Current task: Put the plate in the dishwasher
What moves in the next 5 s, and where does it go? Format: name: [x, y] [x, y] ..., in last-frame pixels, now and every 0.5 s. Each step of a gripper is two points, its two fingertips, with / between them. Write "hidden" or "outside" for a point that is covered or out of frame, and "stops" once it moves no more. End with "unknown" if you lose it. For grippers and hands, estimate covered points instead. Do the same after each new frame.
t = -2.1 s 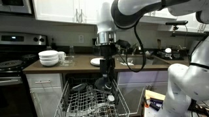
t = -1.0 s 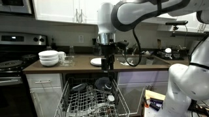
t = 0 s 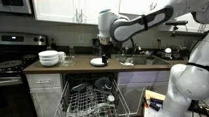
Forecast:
gripper: [110, 58]/[106, 65] [109, 58]/[106, 66] [107, 58]/[104, 65] [106, 57]/[103, 64] [105, 54]/[102, 61] [102, 56]/[99, 63] [99, 57]/[97, 64] [98, 57]/[97, 65] [99, 57]/[98, 64] [101, 57]/[100, 64] [101, 57]/[100, 64]

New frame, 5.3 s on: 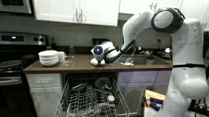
gripper: [100, 57]/[99, 64] [100, 58]/[99, 64] [100, 61]/[100, 63] [100, 60]/[99, 63] [100, 61]/[100, 62] [99, 62]/[99, 62] [97, 62]/[97, 62] [97, 62]/[97, 64] [99, 59]/[98, 65] [99, 59]/[99, 63] [98, 61]/[98, 62]

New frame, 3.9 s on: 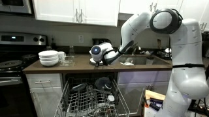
gripper: [99, 60]/[98, 65] [99, 59]/[99, 63] [99, 61]/[98, 62] [98, 62]/[98, 62] [97, 63]/[97, 63] [97, 61]/[97, 64] [98, 59]/[96, 66] [98, 59]/[97, 64] [97, 61]/[97, 63] stops

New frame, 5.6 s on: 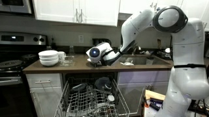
white plate: [96, 60] [96, 58] [96, 60] [96, 61] [96, 61] [95, 63] [95, 63] [94, 63] [94, 63] [95, 63] [95, 65]
gripper: [96, 62]/[96, 62] [96, 60]/[96, 61] [96, 63]/[96, 63] [96, 63]/[96, 63] [96, 64]/[96, 64] [95, 65]/[95, 65] [95, 65]/[95, 65] [95, 65]/[95, 66] [95, 64]/[95, 65] [94, 64]/[94, 64] [94, 66]/[94, 67]

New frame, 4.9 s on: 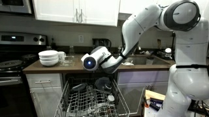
white plate: [95, 64] [94, 69] [93, 75] [93, 77] [94, 78] [95, 78] [97, 73] [99, 72] [98, 76] [96, 85] [96, 88]
gripper: [94, 65]/[94, 66] [94, 70]/[94, 71] [95, 69]/[95, 69] [94, 69]/[94, 70] [94, 74]/[94, 74] [93, 75]/[93, 76] [96, 77]/[96, 78] [98, 79]/[98, 79] [97, 82]/[97, 83] [93, 91]/[93, 91] [93, 93]/[93, 94]

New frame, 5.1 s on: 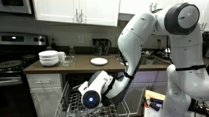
white plate: [96, 88] [95, 90] [92, 91] [90, 93] [91, 96] [91, 99] [92, 100] [92, 102] [92, 108] [97, 111] [100, 111]
gripper: [93, 93]/[93, 94] [92, 94]/[92, 95] [90, 94]/[90, 95] [91, 95]/[91, 95] [93, 97]/[93, 98] [93, 97]/[93, 98] [93, 99]/[93, 99] [93, 99]/[93, 99] [94, 103]/[94, 104] [99, 106]/[99, 106] [103, 105]/[103, 106]

